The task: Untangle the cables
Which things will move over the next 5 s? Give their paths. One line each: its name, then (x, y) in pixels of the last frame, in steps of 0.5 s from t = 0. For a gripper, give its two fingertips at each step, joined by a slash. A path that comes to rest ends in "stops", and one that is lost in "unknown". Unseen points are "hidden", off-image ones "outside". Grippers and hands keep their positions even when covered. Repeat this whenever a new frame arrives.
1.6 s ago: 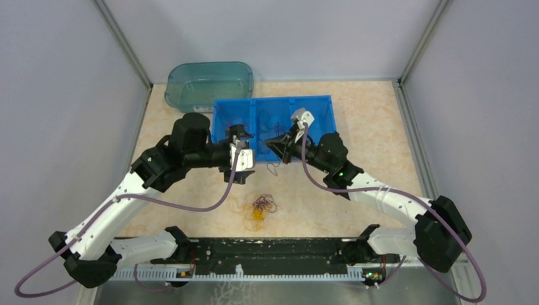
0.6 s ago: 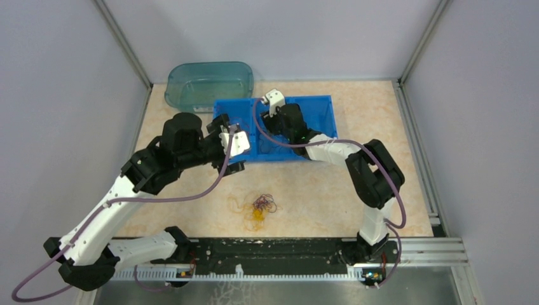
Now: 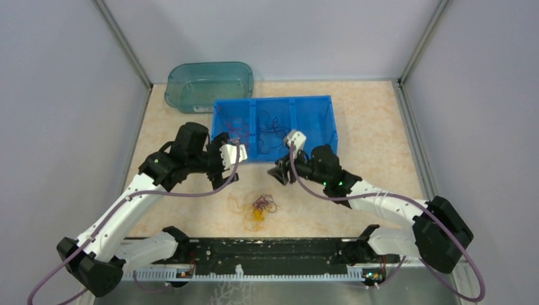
dark purple cable: (264, 203) (264, 203) (264, 203) (264, 202) (261, 199) (257, 193) (253, 188) (253, 191) (251, 189) (252, 182) (254, 175)
robot's left gripper: (230, 153)/(236, 179) (233, 160)/(236, 186) (235, 160)/(237, 187) (236, 158)/(238, 186) (237, 158)/(239, 186) (245, 164)/(247, 190) (251, 169)/(254, 192) (258, 180)/(258, 181) (257, 176)/(257, 176) (258, 168)/(258, 168) (256, 146)/(256, 146)
robot's right gripper: (268, 170)/(274, 162) (269, 206)/(273, 201) (269, 203)/(273, 199) (271, 208)/(275, 203) (271, 197)/(271, 197) (259, 178)/(259, 177) (251, 174)/(251, 174) (249, 170)/(249, 170) (262, 182)/(268, 164) (240, 185)/(246, 169) (236, 186)/(239, 177)

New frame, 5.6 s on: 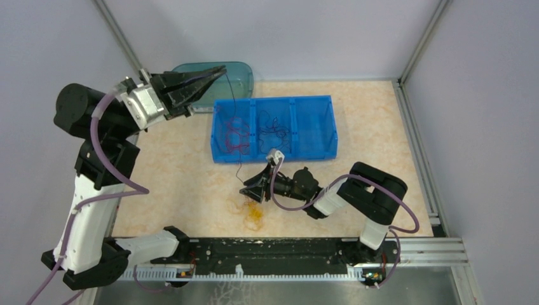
dark purple cable: (237, 142) (222, 121) (191, 93) (190, 91) (233, 112) (257, 105) (271, 109) (272, 116) (272, 126) (273, 133) (273, 134)
robot's left gripper: (225, 66)/(225, 66) (185, 16)/(185, 16) outside (171, 1)/(171, 1) (239, 37)/(239, 37) (272, 44)/(272, 44) (283, 46)/(283, 46) (286, 51)/(286, 51) (286, 76)/(286, 76) (276, 109)/(276, 109) (274, 108)/(279, 123)
robot's right gripper: (239, 190)/(243, 183) (239, 195)/(243, 188) (244, 204)/(250, 195) (245, 199)/(254, 185) (258, 176)/(276, 162) (280, 168)/(302, 160) (284, 167)/(307, 160) (289, 163)/(312, 158) (290, 164)/(313, 158) (293, 164)/(317, 159) (293, 165)/(317, 160)

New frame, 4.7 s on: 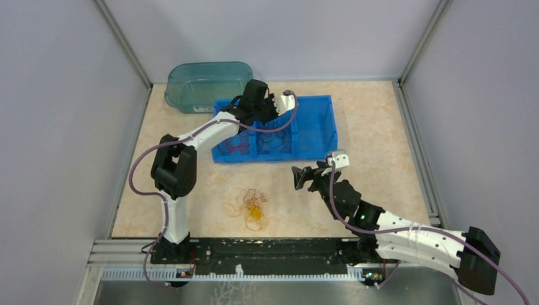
red cable: (254, 199) (254, 199) (254, 199) (254, 199) (254, 199) (252, 197) (248, 192) (246, 188) (247, 185) (249, 177) (252, 168)
pale yellow cable: (252, 210) (252, 210) (252, 210) (252, 210) (252, 210) (252, 208) (251, 203) (251, 200) (250, 202) (250, 202) (251, 196)
robot's left gripper: (276, 113)/(276, 113) (276, 102)/(281, 119) (258, 80)/(268, 104) (240, 140)/(246, 165) (241, 144)/(246, 167) (243, 143)/(247, 166) (245, 158)/(247, 182) (250, 169)/(251, 186) (252, 179)/(252, 179) (252, 172)/(252, 172) (255, 154)/(255, 154)
robot's right gripper: (293, 166)/(317, 161) (293, 165)/(317, 160) (276, 174)/(297, 164) (260, 199)/(270, 187) (258, 197)/(261, 191) (259, 194)/(260, 193) (255, 179)/(255, 179) (249, 175)/(249, 175) (247, 175)/(248, 174) (259, 178)/(267, 162) (247, 182)/(255, 166)

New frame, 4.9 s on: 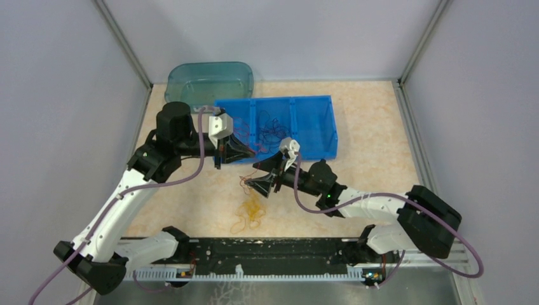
red cable: (251, 171) (256, 155) (257, 143) (235, 116) (213, 89) (195, 67) (201, 71) (222, 97) (230, 109) (231, 111) (233, 95)
pale yellow cable: (250, 198) (253, 189) (256, 181) (244, 162) (232, 142) (227, 128) (225, 130) (235, 148) (241, 157) (246, 158) (262, 168)
robot's left gripper: (255, 155)/(255, 155) (255, 139)/(255, 139) (245, 105)/(245, 105) (217, 59)/(217, 59) (179, 21)/(179, 21) outside outside (219, 54)/(219, 54) (223, 67)/(223, 67) (221, 67)/(221, 67) (212, 44)/(212, 44)
robot's right gripper: (245, 180)/(252, 165) (236, 177)/(241, 167) (242, 187)/(246, 180) (254, 196)/(257, 192) (261, 198)/(262, 198) (266, 199)/(267, 199) (272, 197)/(277, 194) (250, 179)/(265, 159) (239, 171)/(249, 152) (241, 161)/(242, 160) (260, 179)/(260, 179)

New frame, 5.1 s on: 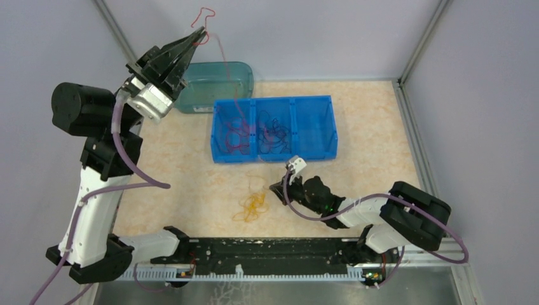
red cable: (234, 86) (215, 62) (242, 71) (266, 81) (274, 108) (288, 111) (265, 96) (234, 119) (232, 131) (236, 135) (237, 136)
pale yellow cable: (268, 173) (291, 167) (306, 162) (318, 158) (320, 159) (322, 160) (323, 160) (323, 160) (322, 160) (321, 159) (313, 147)
robot's left gripper: (205, 29)/(205, 29) outside (256, 49)/(256, 49) (273, 62)/(273, 62) (283, 68)/(283, 68) (297, 71)/(297, 71) (268, 66)/(268, 66) (235, 91)/(235, 91) (233, 105)/(233, 105) (225, 111)/(232, 126) (229, 97)/(237, 124)
robot's right gripper: (270, 186)/(270, 185) (284, 190)/(285, 190) (291, 176)/(292, 176) (303, 176)/(304, 176) (307, 178)/(307, 178) (312, 177)/(312, 177) (312, 178)/(312, 178) (312, 178)/(312, 178) (312, 178)/(312, 178) (310, 177)/(310, 177) (297, 165)/(297, 165)

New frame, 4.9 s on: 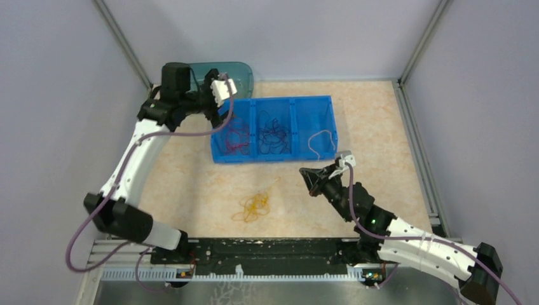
yellow cable bundle: (253, 206) (253, 206) (253, 206) (253, 206) (253, 206) (253, 206) (253, 206) (266, 188) (265, 187) (263, 194) (263, 201)
pale yellow cable: (317, 149) (284, 130) (276, 127) (272, 127) (272, 124) (272, 123) (266, 137) (260, 127) (254, 127) (248, 122) (243, 111)
robot's left gripper: (227, 90)/(236, 115) (258, 160)/(258, 187) (267, 156)/(268, 172) (269, 162)/(270, 167) (267, 168)/(267, 188) (269, 170)/(269, 179) (268, 170)/(268, 170) (267, 139)/(267, 139) (265, 131)/(265, 131) (263, 125)/(263, 125) (258, 100)/(258, 100)
robot's right gripper: (300, 168)/(301, 168) (265, 153)/(265, 153) (256, 152)/(256, 152) (253, 152)/(253, 152) (251, 146)/(251, 146) (250, 146)/(251, 146) (254, 152)/(257, 142) (271, 178)/(279, 159) (259, 172)/(269, 158) (251, 165)/(256, 159) (256, 181)/(258, 178)

